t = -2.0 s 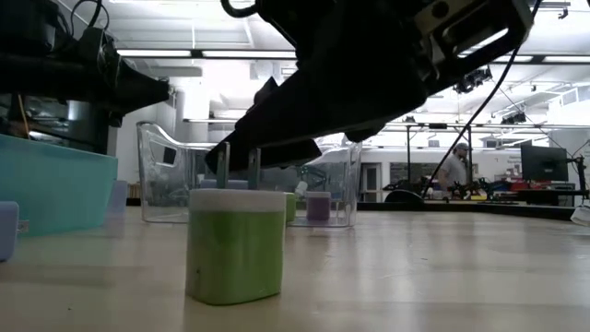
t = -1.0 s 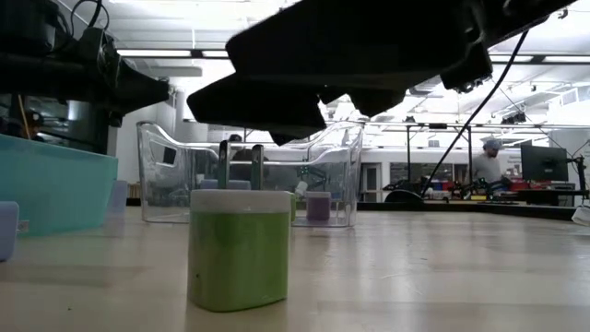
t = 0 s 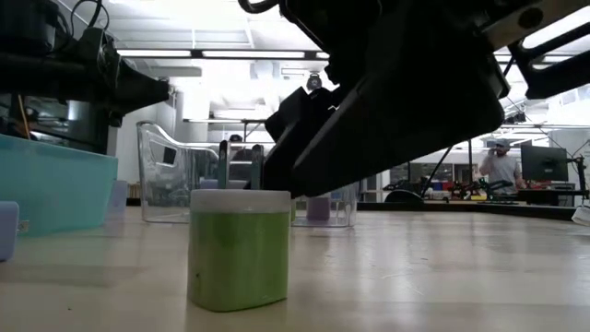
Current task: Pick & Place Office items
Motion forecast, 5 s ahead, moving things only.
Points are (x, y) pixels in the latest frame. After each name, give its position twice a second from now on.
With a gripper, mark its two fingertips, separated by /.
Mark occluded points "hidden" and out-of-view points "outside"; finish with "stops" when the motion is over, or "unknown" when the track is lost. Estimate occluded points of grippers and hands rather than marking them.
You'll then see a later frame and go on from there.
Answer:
green and white plug charger: (239, 246) (234, 246) (227, 245) (217, 245) (206, 244) (204, 244) (201, 244) (195, 243) (185, 240) (175, 238) (168, 236)
robot's right gripper: (306, 190)/(256, 206) (301, 227)/(256, 235) (298, 223)/(255, 233) (313, 235)/(266, 244) (279, 252)/(231, 260) (275, 246)/(229, 257) (260, 230)/(218, 244) (241, 212)/(206, 230) (234, 218)/(206, 232) (223, 203)/(197, 220) (213, 216)/(187, 234)

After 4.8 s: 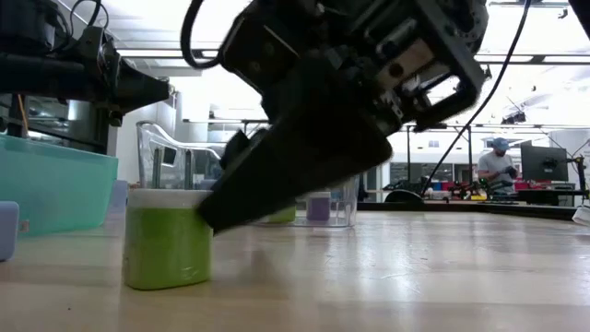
green and white plug charger: (169, 236) (167, 236) (159, 237) (148, 232) (147, 203) (153, 160) (159, 117) (187, 135) hidden hidden hidden
robot's right gripper: (216, 221)/(189, 237) (215, 216)/(189, 236) (180, 229)/(154, 247) (175, 228)/(151, 245) (170, 227)/(152, 241) (148, 199)/(138, 213) (151, 66)/(149, 84) (197, 140)/(203, 143) (227, 173)/(234, 173) (229, 178)/(239, 179) (224, 170)/(234, 171)

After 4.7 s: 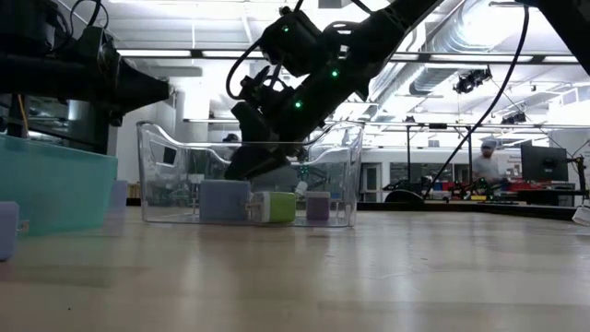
robot's right gripper: (229, 178)/(239, 179) (224, 135)/(232, 137) (286, 129)/(293, 127) (332, 136)/(338, 134) (348, 154)/(353, 154) (379, 138)/(378, 143) (404, 131)/(400, 143) (415, 131)/(409, 141) (427, 127)/(421, 135) (440, 127)/(434, 135) (450, 132)/(445, 139)

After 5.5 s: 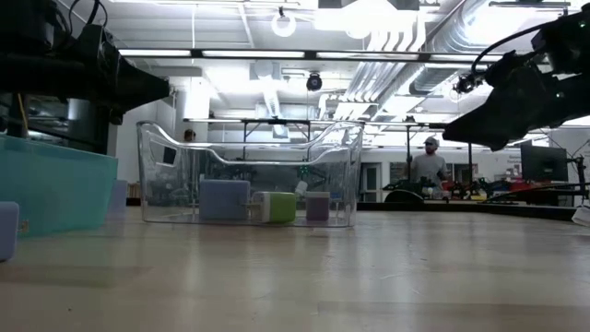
robot's left gripper: (169, 94)/(168, 88) (169, 94)/(168, 88) (169, 94)/(168, 88) (169, 94)/(168, 88) (168, 100)/(168, 93) (159, 110)/(164, 105) (138, 119)/(146, 117) (110, 137)/(119, 137) (106, 147)/(115, 147) (111, 147)/(121, 147) (106, 147)/(116, 148)

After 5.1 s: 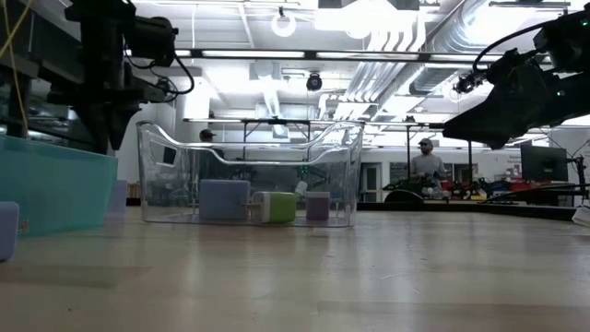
pale blue charger block: (111, 196) (111, 196) (111, 196) (111, 196) (111, 196) (111, 196) (110, 196) (110, 194) (119, 179) (149, 147) (183, 122)
robot's left gripper: (105, 147)/(116, 148) (95, 150)/(115, 152) (93, 167)/(113, 171) (96, 179)/(115, 183) (98, 180)/(118, 184) (98, 179)/(118, 184) (100, 179)/(116, 183) (102, 179)/(114, 182) (109, 164)/(120, 165) (138, 136)/(148, 135) (172, 112)/(180, 107)

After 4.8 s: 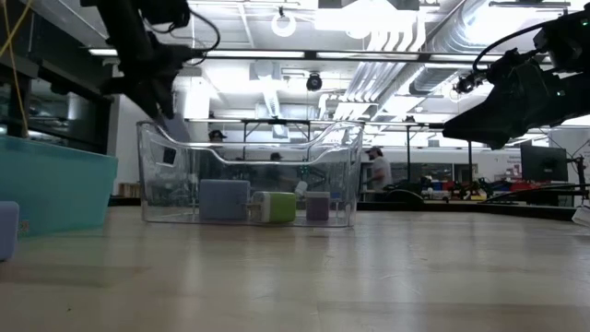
pale blue charger block: (173, 130) (198, 109) (224, 95) (230, 129) (255, 163) (259, 183) (255, 195) stops
robot's left gripper: (159, 121)/(168, 118) (184, 103)/(191, 96) (209, 91)/(215, 81) (216, 120)/(223, 112) (243, 152)/(249, 148) (250, 160)/(256, 159) (246, 177)/(251, 178) (245, 177)/(253, 177) (243, 146)/(249, 145) (183, 116)/(192, 115) (153, 109)/(161, 108)

